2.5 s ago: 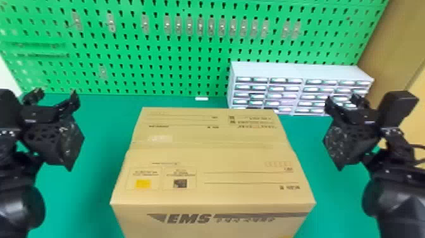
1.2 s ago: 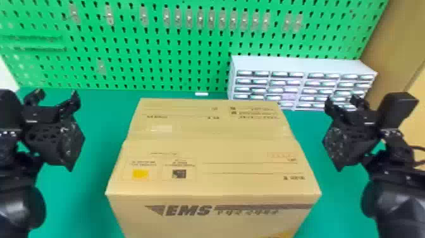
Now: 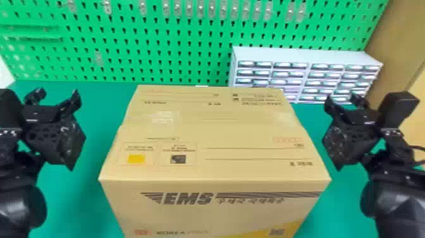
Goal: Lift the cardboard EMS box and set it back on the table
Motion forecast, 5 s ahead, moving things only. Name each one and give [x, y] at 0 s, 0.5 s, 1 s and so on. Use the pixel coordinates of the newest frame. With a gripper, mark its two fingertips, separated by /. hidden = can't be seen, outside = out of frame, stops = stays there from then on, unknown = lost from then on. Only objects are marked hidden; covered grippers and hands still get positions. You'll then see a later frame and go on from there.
cardboard EMS box: [214, 167] [214, 162] [214, 162] [214, 162] [214, 162] [214, 162] [207, 161] [204, 160] [203, 159] [201, 155] [202, 141]
left gripper: [41, 90]/[76, 91] [41, 89]/[76, 91] [41, 89]/[76, 91] [47, 93]/[81, 95] [51, 96]/[86, 98] [66, 94]/[99, 97] [84, 90]/[117, 95] [87, 90]/[120, 94] [86, 90]/[119, 94] [84, 85]/[116, 89] [78, 68]/[112, 73]
right gripper: [328, 97]/[353, 94] [329, 96]/[353, 95] [331, 96]/[357, 96] [329, 101]/[355, 101] [327, 105]/[353, 105] [307, 102]/[333, 102] [290, 102]/[315, 102] [287, 101]/[312, 101] [285, 101]/[310, 101] [284, 96]/[309, 96] [290, 81]/[315, 80]

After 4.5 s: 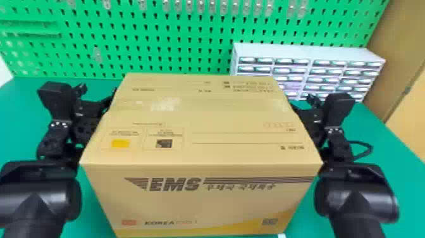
cardboard EMS box: [201, 155] [202, 141] [200, 136] [200, 136] [200, 139] [199, 146] [199, 153] [198, 156] [198, 160] stops
left gripper: [84, 85]/[116, 89] [78, 68]/[112, 73] [74, 64]/[110, 67] [74, 63]/[110, 67] [75, 67]/[111, 71] [77, 75]/[112, 79] [80, 84]/[113, 88] [73, 88]/[106, 91] [67, 92]/[100, 95] [60, 96]/[93, 98] [50, 95]/[84, 96]
right gripper: [284, 96]/[309, 96] [290, 81]/[315, 80] [290, 76]/[316, 74] [290, 76]/[316, 74] [289, 79]/[314, 78] [286, 87]/[311, 86] [284, 94]/[308, 94] [290, 99]/[315, 98] [297, 104]/[322, 102] [305, 108]/[330, 106] [316, 108]/[341, 106]

